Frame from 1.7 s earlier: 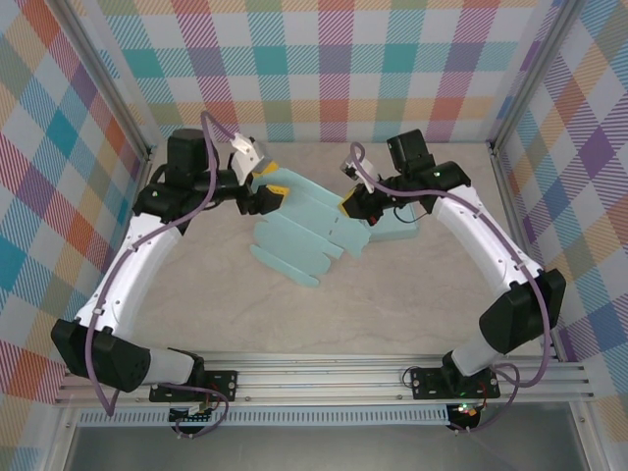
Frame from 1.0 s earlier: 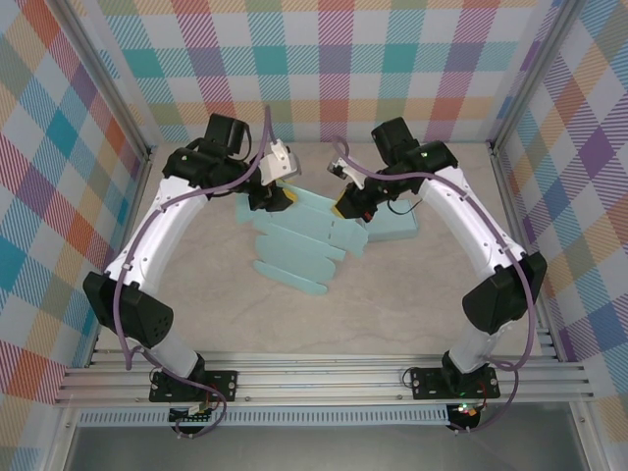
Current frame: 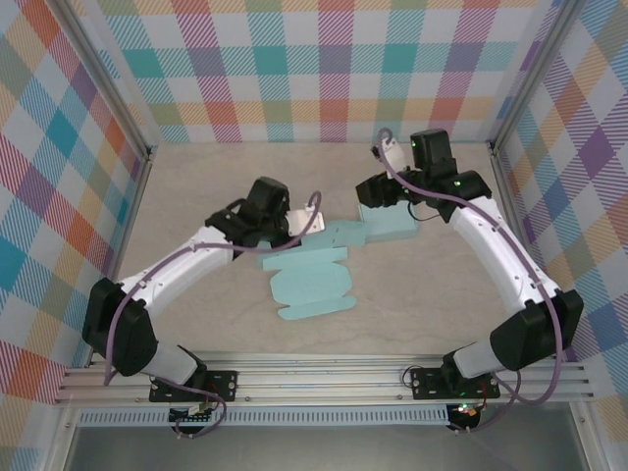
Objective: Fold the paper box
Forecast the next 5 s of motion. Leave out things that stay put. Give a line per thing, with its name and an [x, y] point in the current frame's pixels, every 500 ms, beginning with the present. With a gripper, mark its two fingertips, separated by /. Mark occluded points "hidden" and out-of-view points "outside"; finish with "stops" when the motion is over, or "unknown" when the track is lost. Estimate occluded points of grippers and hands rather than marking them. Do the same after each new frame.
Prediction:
light blue unfolded paper box: [308, 265] [319, 267] [330, 268] [341, 270] [342, 269] [344, 269] [346, 269] [350, 273] [348, 267] stops
robot's left gripper: [303, 225]/[303, 226] [315, 240]/[315, 241] [315, 238]/[315, 238] [312, 237]/[312, 237] [314, 239]/[314, 239] [326, 236]/[326, 236] [330, 237]/[330, 237] [328, 242]/[328, 242] [325, 238]/[325, 238] stops
robot's right gripper: [356, 191]/[370, 183] [359, 208]/[376, 211] [346, 216]/[366, 222] [338, 221]/[354, 225] [341, 225]/[344, 226] [353, 228]/[363, 232] [399, 218]/[413, 225] [393, 245]/[403, 250] [380, 240]/[390, 245] [373, 235]/[383, 241] [373, 236]/[378, 240]

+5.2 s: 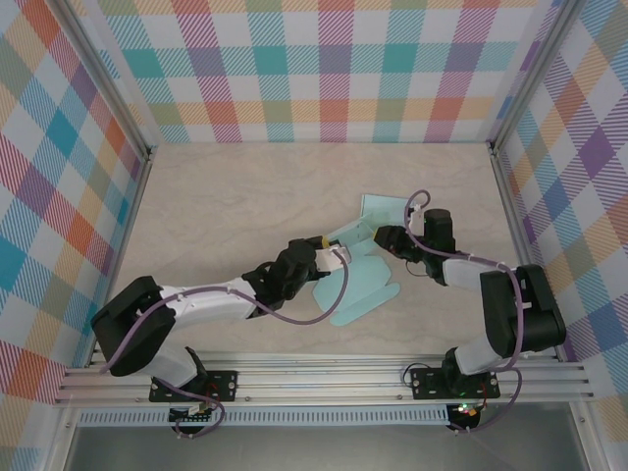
robot's left gripper: [323, 239]/[323, 239] [327, 238]/[327, 239] [326, 237]/[327, 237] [326, 237]/[326, 238] [325, 238]/[325, 239] [324, 240]/[324, 240] [332, 238]/[332, 239] [340, 245]/[340, 245] [339, 244]/[339, 244] [330, 239]/[330, 240] [329, 239]/[329, 240]
robot's right gripper: [372, 235]/[377, 238] [371, 240]/[379, 244] [373, 243]/[383, 249] [367, 239]/[372, 242] [357, 244]/[361, 246] [365, 239]/[373, 243] [398, 218]/[407, 222] [391, 189]/[401, 194] [374, 196]/[379, 199] [368, 206]/[372, 209] [366, 212]/[369, 217]

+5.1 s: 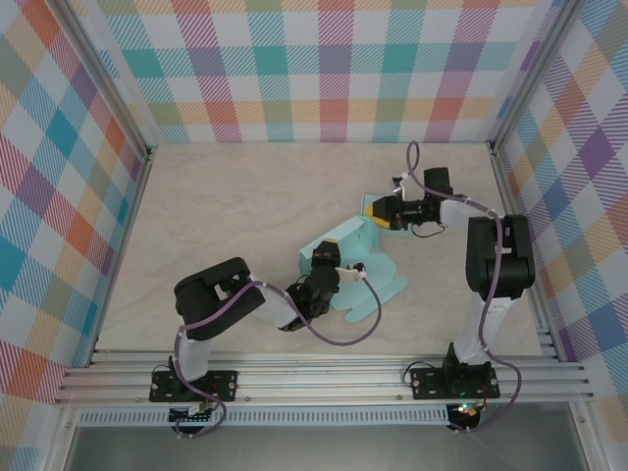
light blue unfolded paper box: [351, 266] [351, 266] [349, 265] [347, 263] [344, 261] [339, 256] [337, 253] stops
robot's left gripper: [329, 239]/[329, 240] [329, 240]/[329, 240] [329, 240]/[329, 240] [322, 236]/[322, 236] [323, 230]/[323, 231] [320, 224]/[320, 224] stops
robot's right gripper: [365, 213]/[369, 218] [365, 224]/[369, 228] [365, 226]/[370, 231] [365, 224]/[368, 228] [361, 222]/[364, 225] [354, 222]/[358, 223] [347, 219]/[350, 220] [359, 219]/[363, 219] [383, 212]/[389, 213] [368, 213]/[375, 213] [353, 223]/[363, 222]

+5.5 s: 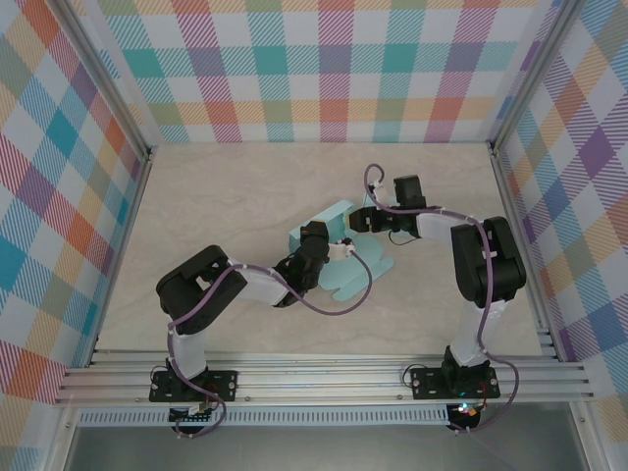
light blue unfolded paper box: [338, 250] [337, 249] [336, 248] [332, 248] [329, 248] [326, 248] [324, 248] [318, 248] [313, 249] [311, 251] [310, 254]
robot's left gripper: [319, 222]/[319, 222] [321, 223]/[321, 223] [321, 214]/[325, 226] [264, 194]/[304, 208] [236, 221]/[274, 216] [251, 225]/[287, 220] [268, 225]/[296, 218] [258, 246]/[283, 235] [264, 257]/[280, 245] [273, 249]/[281, 242] [267, 248]/[279, 239]
robot's right gripper: [347, 221]/[358, 220] [341, 220]/[352, 217] [344, 219]/[345, 218] [351, 219]/[352, 219] [350, 218]/[351, 218] [351, 215]/[352, 215] [349, 220]/[350, 220] [348, 220]/[349, 220] [344, 222]/[345, 222] stops

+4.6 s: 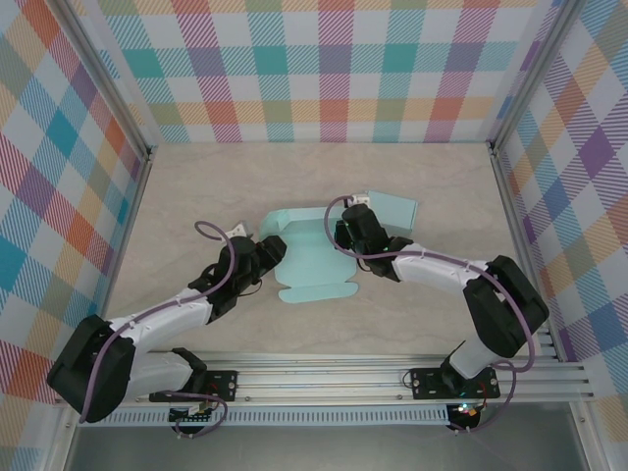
light blue unfolded paper box: [311, 251] [310, 254] [311, 253] [312, 252] [307, 249] [312, 265] stops
robot's left gripper: [272, 247]/[281, 241] [262, 251]/[277, 240] [267, 255]/[279, 246] [272, 247]/[276, 244] [269, 243]/[270, 243] [259, 238]/[261, 236] [256, 243]/[258, 241] [257, 264]/[271, 255] [267, 271]/[285, 261] [270, 264]/[287, 255] [277, 254]/[288, 249]
robot's right gripper: [342, 224]/[343, 224] [341, 226]/[343, 226] [340, 227]/[341, 227] [342, 227]/[343, 226] [337, 229]/[339, 228] [338, 237]/[339, 236] stops

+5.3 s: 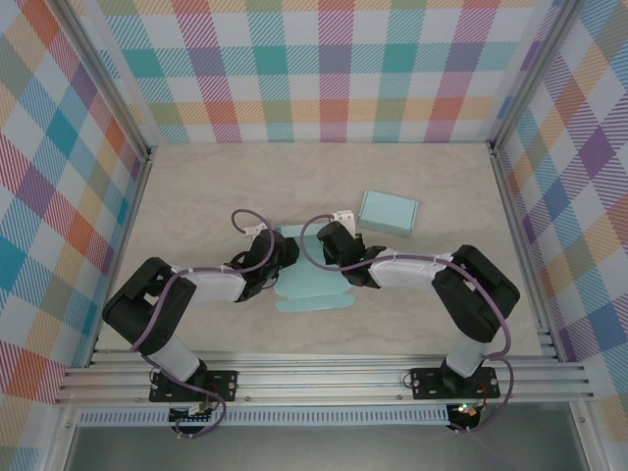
light blue unfolded paper box: [311, 265] [312, 268] [310, 268] [309, 268] [309, 268] [311, 263] [309, 261] [307, 261] [299, 260] [287, 259] [281, 259]
robot's left gripper: [283, 249]/[293, 245] [287, 251]/[298, 247] [267, 249]/[283, 244] [210, 239]/[225, 231] [241, 247]/[253, 242] [267, 248]/[277, 246] [271, 248]/[282, 248] [274, 244]/[287, 246] [273, 237]/[276, 237] [256, 233]/[260, 233] [253, 241]/[262, 239]
robot's right gripper: [337, 240]/[338, 240] [338, 243]/[339, 242] [336, 242]/[338, 242] [336, 243]/[337, 242] [335, 243]/[336, 243] [335, 236]/[336, 236] [334, 236]/[336, 236] [331, 237]/[332, 237] [329, 238]/[330, 238] [315, 241]/[316, 241] [313, 241]/[314, 241]

